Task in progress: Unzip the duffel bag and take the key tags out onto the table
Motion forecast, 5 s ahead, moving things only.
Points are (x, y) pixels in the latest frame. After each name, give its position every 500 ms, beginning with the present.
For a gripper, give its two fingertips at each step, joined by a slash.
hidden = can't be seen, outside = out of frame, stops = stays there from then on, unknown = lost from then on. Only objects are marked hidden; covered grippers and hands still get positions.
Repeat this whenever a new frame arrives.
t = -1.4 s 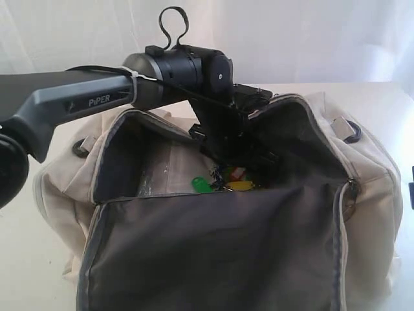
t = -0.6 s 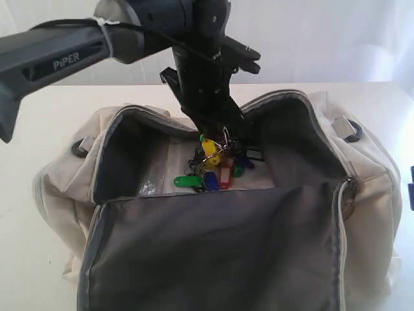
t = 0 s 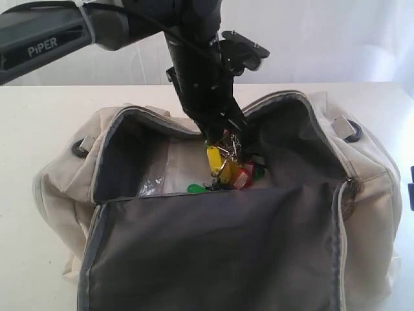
bunch of colorful key tags: (226, 168) (220, 142) (213, 116) (211, 102) (196, 81) (176, 57) (140, 39) (71, 94) (4, 164) (17, 226) (30, 222)
robot's left gripper: (218, 134)/(224, 138) (213, 104)/(219, 108) (209, 42)/(214, 44) (200, 7)/(205, 9) outside outside outside outside outside outside (36, 167)/(41, 168)
robot's right gripper: (413, 179)/(413, 179) (413, 179)/(413, 179) (413, 177)/(413, 177) (413, 170)/(413, 170) stops

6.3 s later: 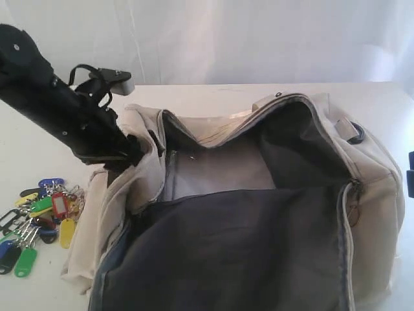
beige duffel bag: (237, 207) (232, 206) stops
robot's left gripper: (128, 166)/(156, 172) (17, 48)/(35, 54) outside outside outside outside outside outside outside outside outside

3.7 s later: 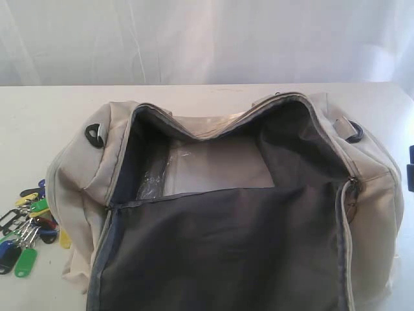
robot's right gripper: (411, 159)/(411, 159) (411, 158)/(411, 158) (411, 158)/(411, 158) (411, 158)/(411, 158) (411, 158)/(411, 158) (411, 158)/(411, 158) outside outside outside outside outside

